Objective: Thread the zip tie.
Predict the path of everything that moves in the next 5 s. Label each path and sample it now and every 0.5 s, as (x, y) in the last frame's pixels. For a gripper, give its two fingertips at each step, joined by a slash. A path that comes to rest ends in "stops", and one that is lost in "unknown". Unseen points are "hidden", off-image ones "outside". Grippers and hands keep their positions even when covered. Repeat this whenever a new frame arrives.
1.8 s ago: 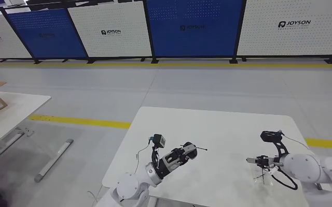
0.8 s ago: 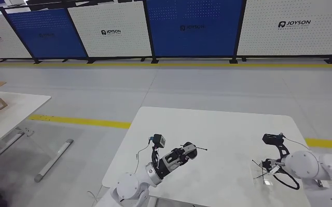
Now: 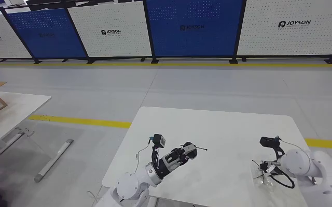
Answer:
black zip tie 2: (263, 172) (263, 172) (262, 172) (263, 171) (264, 170) (268, 164) (270, 159) (269, 159) (269, 158) (268, 157) (265, 158)
robot's right gripper: (257, 169)/(266, 170) (259, 169)/(263, 170) (260, 170)/(261, 170) (262, 169)/(262, 169) (262, 169)/(263, 169) (267, 159)/(268, 159) (268, 156)/(268, 157) (267, 155)/(267, 155) stops

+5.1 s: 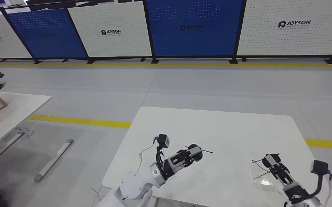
black zip tie 1: (199, 150) (212, 159) (214, 155) stops
black zip tie 2: (265, 158) (265, 158) (252, 158) (252, 157) (246, 155) (240, 153) (240, 152) (241, 154) (240, 154) stops
robot's left gripper: (201, 147)/(201, 146) (215, 157)/(215, 157) (218, 153)/(218, 153) stops
robot's right gripper: (266, 154)/(266, 154) (266, 154)/(266, 154) (252, 153)/(253, 154) (252, 153)/(252, 153) (247, 152)/(247, 152) (241, 149)/(241, 149) (239, 148)/(239, 148) (242, 150)/(242, 150) (241, 150)/(241, 150) stops

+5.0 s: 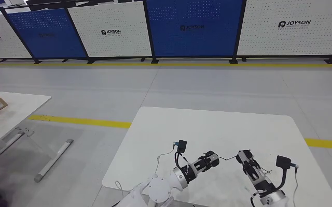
robot's right gripper: (239, 151)/(239, 151) (237, 151)/(238, 151) (234, 153)/(234, 153) (241, 151)/(241, 151) (239, 151)/(240, 151) (240, 152)/(240, 152) (240, 151)/(240, 151) (244, 151)/(244, 151) (242, 157)/(242, 157) (240, 157)/(240, 157) (239, 157)/(239, 157)

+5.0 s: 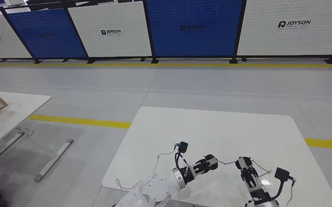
robot's right gripper: (239, 157)/(239, 157) (236, 157)/(236, 157) (235, 156)/(235, 156) (232, 155)/(232, 155) (236, 155)/(236, 155) (236, 155)/(236, 155) (236, 155)/(236, 156) (236, 155)/(236, 156) (235, 155)/(235, 156) (234, 155)/(234, 155) (232, 155)/(232, 155)

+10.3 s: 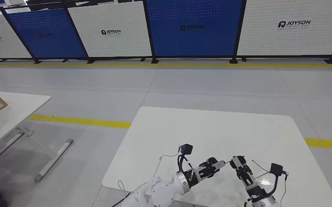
black zip tie 1: (212, 163) (212, 163) (212, 164) (212, 163) (214, 164) (213, 161) (212, 156) (210, 154) (213, 155) (214, 156) (214, 158)
black zip tie 2: (232, 160) (232, 161) (232, 161) (233, 161) (234, 160) (232, 158) (230, 152) (228, 149) (232, 151) (233, 152) (234, 154)
robot's left gripper: (218, 161)/(226, 162) (222, 161)/(222, 161) (224, 163)/(224, 163) (218, 161)/(226, 161) (222, 161)/(222, 161) (221, 159)/(221, 159) (218, 154)/(218, 154) (213, 149)/(213, 149) (217, 152)/(217, 152) (219, 152)/(219, 152) (221, 156)/(221, 155)
robot's right gripper: (233, 156)/(233, 156) (233, 156)/(233, 156) (232, 157)/(232, 157) (234, 156)/(234, 156) (235, 156)/(235, 156) (232, 155)/(236, 157) (235, 156)/(240, 159) (223, 159)/(241, 160) (217, 163)/(238, 161) (218, 163)/(239, 159) (222, 159)/(227, 158)

